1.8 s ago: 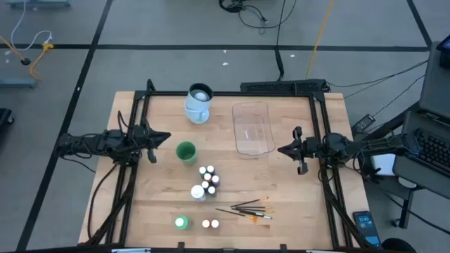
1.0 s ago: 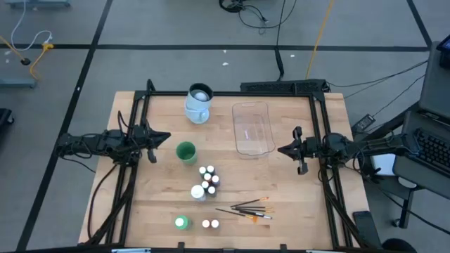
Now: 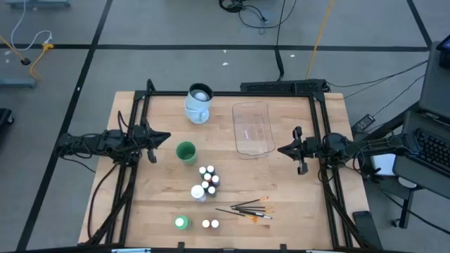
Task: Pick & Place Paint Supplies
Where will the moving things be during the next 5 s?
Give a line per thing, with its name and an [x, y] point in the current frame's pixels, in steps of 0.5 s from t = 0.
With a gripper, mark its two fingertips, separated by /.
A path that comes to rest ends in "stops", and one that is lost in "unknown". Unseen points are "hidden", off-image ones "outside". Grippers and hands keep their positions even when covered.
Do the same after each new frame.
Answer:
robot's left gripper: [171, 133]/[171, 134] [171, 133]/[171, 134] [171, 133]/[171, 134] [171, 133]/[171, 134] [170, 132]/[171, 134] [169, 129]/[169, 130] [178, 141]/[178, 141] [179, 141]/[179, 142] [177, 137]/[177, 138] [176, 135]/[177, 136] [175, 131]/[175, 132]
robot's right gripper: [279, 148]/[279, 148] [279, 148]/[279, 148] [279, 148]/[279, 148] [279, 148]/[279, 148] [279, 148]/[279, 148] [279, 148]/[279, 147] [277, 150]/[277, 150] [275, 135]/[275, 135] [272, 144]/[274, 138] [271, 179]/[271, 169] [271, 197]/[269, 186]

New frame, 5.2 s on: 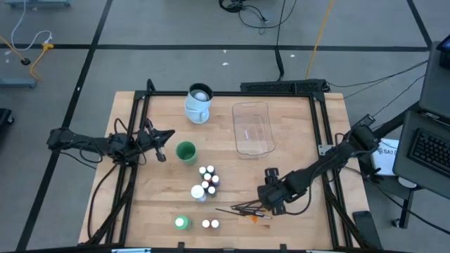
thin black paintbrush with orange tip: [250, 202] [250, 202] [249, 202] [249, 201] [247, 196] [241, 180] [227, 164] [213, 148] [206, 144] stops
robot's left gripper: [175, 130]/[175, 131] [174, 130]/[174, 130] [174, 130]/[174, 130] [174, 130]/[174, 130] [174, 129]/[174, 130] [174, 129]/[174, 130] [173, 129]/[173, 130] [173, 134]/[174, 135] [176, 135]/[176, 136] [182, 134]/[182, 141] [197, 143]/[196, 157]
robot's right gripper: [268, 199]/[266, 189] [267, 203]/[265, 193] [267, 202]/[266, 197] [266, 200]/[266, 199] [264, 193]/[264, 193] [257, 182]/[257, 182] [233, 160]/[233, 160] [217, 147]/[217, 147] [208, 143]/[208, 143] stops

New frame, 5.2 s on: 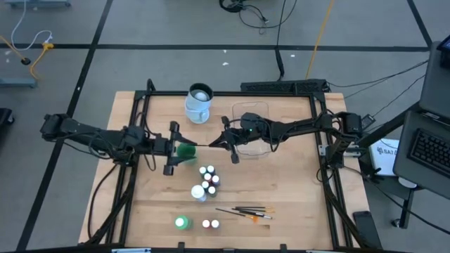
thin black paintbrush with orange tip: [204, 145] [204, 145] [190, 138] [178, 133] [183, 143] [185, 147] stops
robot's left gripper: [197, 144]/[196, 156] [196, 145]/[196, 148] [192, 136]/[192, 136] [184, 131]/[184, 131] [186, 143]/[186, 143] [187, 141]/[187, 141] [187, 141]/[188, 144] [188, 136]/[189, 142] [183, 168]/[183, 168] [174, 149]/[174, 149] [179, 150]/[179, 151]
robot's right gripper: [209, 144]/[209, 144] [209, 143]/[209, 143] [213, 140]/[212, 139] [238, 149]/[238, 148] [255, 156]/[255, 156] [255, 158]/[255, 158] [255, 158]/[255, 158] [255, 158]/[255, 158] [255, 158]/[255, 158] [255, 158]/[255, 158] [261, 175]/[261, 175]

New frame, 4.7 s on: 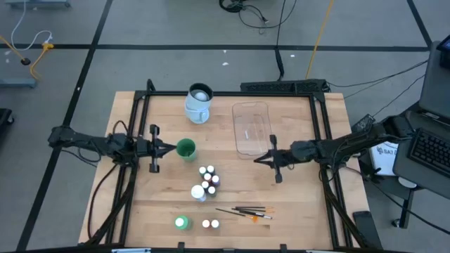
long black paintbrush with yellow tip: [253, 210] [253, 210] [253, 210] [253, 210] [253, 210] [253, 210] [253, 210] [253, 211] [248, 206] [239, 192] [234, 171]
short thin black paintbrush: [253, 207] [253, 207] [253, 207] [253, 207] [253, 207] [253, 206] [254, 204] [255, 197] [256, 187] [257, 180] [257, 175]
robot's right gripper: [254, 161]/[254, 161] [267, 183]/[267, 182] [277, 205]/[278, 198] [276, 216]/[277, 209] [272, 218]/[273, 212] [272, 217]/[273, 211] [274, 214]/[274, 212] [274, 213]/[274, 213] [271, 210]/[271, 210] [242, 194]/[242, 194] [232, 166]/[232, 166]

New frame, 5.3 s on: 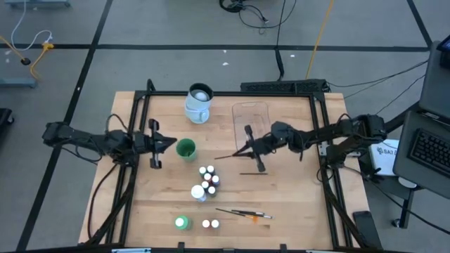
long black paintbrush with yellow tip: [235, 155] [236, 158] [235, 157] [233, 151] [214, 146] [191, 141] [176, 134] [182, 141] [184, 142] stops
robot's left gripper: [178, 140]/[178, 141] [208, 148]/[207, 157] [222, 155]/[219, 169] [222, 156]/[221, 164] [222, 155]/[222, 155] [199, 139]/[199, 139] [182, 134]/[182, 134] [186, 137]/[186, 137] [186, 136]/[186, 136] [187, 136]/[187, 136] [187, 138]/[188, 141]
robot's right gripper: [232, 155]/[232, 155] [233, 160]/[233, 160] [231, 155]/[231, 155] [230, 149]/[230, 149] [230, 150]/[230, 150] [231, 153]/[230, 148] [237, 170]/[236, 165] stops

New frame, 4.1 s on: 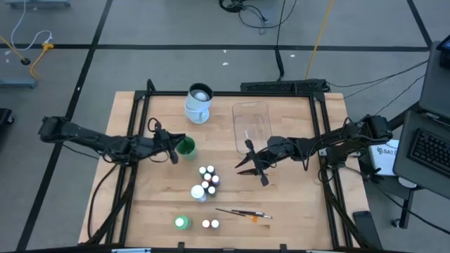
robot's left gripper: [186, 135]/[186, 135] [187, 139]/[187, 139] [187, 137]/[189, 141] [189, 137]/[190, 144] [189, 152]/[189, 152] [188, 157]/[188, 157] stops
robot's right gripper: [236, 172]/[234, 167] [236, 172]/[234, 167] [236, 172]/[234, 167] [236, 172]/[234, 167] [235, 171]/[233, 167] [232, 170]/[232, 169] [261, 178]/[262, 174] [271, 177]/[273, 170] [272, 175]/[274, 168] [271, 177]/[273, 171] [273, 179]/[273, 176]

